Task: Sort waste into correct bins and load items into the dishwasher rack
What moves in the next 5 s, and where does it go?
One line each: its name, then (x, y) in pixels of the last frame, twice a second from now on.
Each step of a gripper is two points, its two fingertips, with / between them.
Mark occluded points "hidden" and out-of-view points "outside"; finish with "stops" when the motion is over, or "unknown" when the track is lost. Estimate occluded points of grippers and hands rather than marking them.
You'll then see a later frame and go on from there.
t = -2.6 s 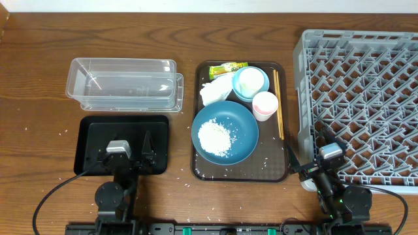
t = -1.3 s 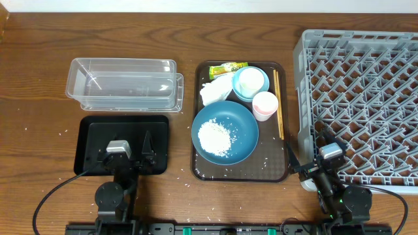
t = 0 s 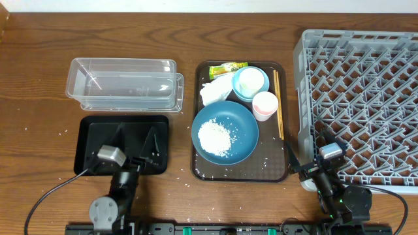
blue plate: (225, 133) (225, 133) (225, 133) (225, 133) (225, 133) (225, 133) (224, 132) (223, 132) (222, 132) (220, 127) (217, 121)
pile of white rice: (215, 138) (215, 138) (215, 138) (215, 138) (215, 138) (215, 138) (214, 138) (213, 137) (212, 137) (209, 132) (206, 127)
robot's left gripper: (123, 123)/(152, 127) (124, 109)/(155, 114) (180, 89)/(201, 100) (209, 101)/(238, 113) (235, 118)/(263, 137) (240, 128)/(261, 143) (239, 134)/(259, 144) (237, 139)/(256, 148) (239, 143)/(253, 149) (246, 145)/(249, 146) (249, 136)/(250, 136)

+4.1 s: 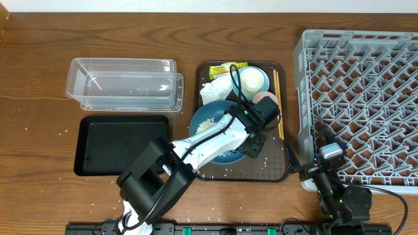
blue plate: (222, 132) (219, 126) (216, 120) (201, 111) (167, 103) (141, 106) (134, 116) (137, 118) (134, 121) (129, 122) (126, 123)
pile of white rice: (212, 137) (209, 131) (205, 126) (203, 122) hidden (140, 120) (133, 130) (135, 136) (128, 146) (128, 150) (129, 150)
robot's left gripper: (241, 144)/(252, 149) (248, 143)/(249, 144) (248, 134)/(248, 135) (231, 118)/(231, 118) (189, 93)/(189, 93) (154, 89)/(155, 89) (146, 92)/(147, 92) (140, 99)/(141, 98) (129, 102)/(129, 101) (117, 101)/(117, 101) (115, 106)/(115, 105)

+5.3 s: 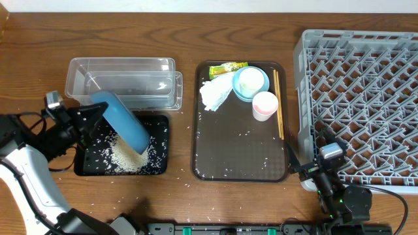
blue plate: (121, 122) (114, 120) (108, 122) (110, 127) (142, 128) (183, 128) (214, 132) (221, 134) (225, 137) stops
robot's left gripper: (107, 106)/(106, 105) (96, 106)/(95, 105) (92, 108)/(92, 108) (98, 114)/(98, 113) (128, 113)/(128, 112) (207, 130)/(208, 130) (241, 142)/(242, 142) (248, 144)/(249, 144) (245, 145)/(253, 148) (230, 124)/(230, 124) (237, 153)/(237, 153)

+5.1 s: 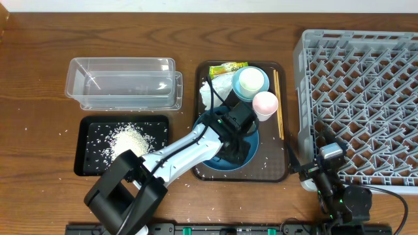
blue plate: (226, 138) (228, 145) (229, 149) stops
crumpled white napkin: (216, 90) (216, 90) (216, 90) (216, 90) (216, 90) (216, 90) (216, 90) (216, 90) (216, 90) (217, 90) (216, 80)
robot's left gripper: (236, 157)/(237, 158) (236, 176)/(236, 176) (240, 169)/(241, 169) (209, 103)/(227, 110) (187, 66)/(216, 74) (202, 52)/(228, 62) (199, 64)/(220, 73) (197, 70)/(217, 78) (201, 76)/(219, 84) (206, 81)/(216, 85) (210, 82)/(211, 82)

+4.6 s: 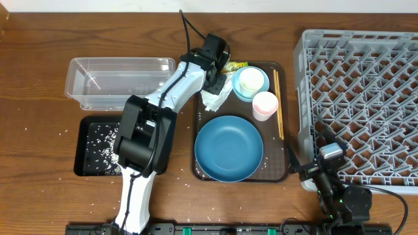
crumpled white napkin: (217, 90) (216, 77) (199, 59) (140, 61) (124, 72) (136, 85) (140, 88) stops
robot's left gripper: (209, 82)/(213, 84) (211, 76)/(211, 76) (190, 46)/(191, 46) (120, 52)/(121, 52) (105, 66)/(106, 65) (102, 72)/(109, 58) (160, 33)/(181, 27) (201, 38)/(221, 44) (201, 54)/(220, 60) (204, 59)/(221, 69) (209, 65)/(226, 76)

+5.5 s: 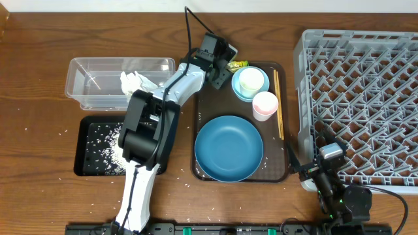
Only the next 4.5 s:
yellow-green snack wrapper: (229, 68) hidden hidden (120, 79) (118, 89) (119, 93) stops
robot's left gripper: (212, 68)/(224, 77) (218, 69)/(219, 69) (182, 35)/(183, 35) (119, 69)/(119, 68) (115, 82)/(117, 59) (92, 73)/(96, 46) (24, 116)/(18, 81) (25, 140)/(20, 105) (16, 145)/(8, 111) (24, 149)/(18, 116)
robot's right gripper: (287, 142)/(320, 130) (287, 142)/(320, 130) (287, 142)/(320, 130) (287, 142)/(320, 130) (287, 142)/(320, 130) (287, 142)/(320, 130) (287, 142)/(320, 130) (287, 142)/(320, 130) (289, 138)/(324, 124) (316, 146)/(358, 128)

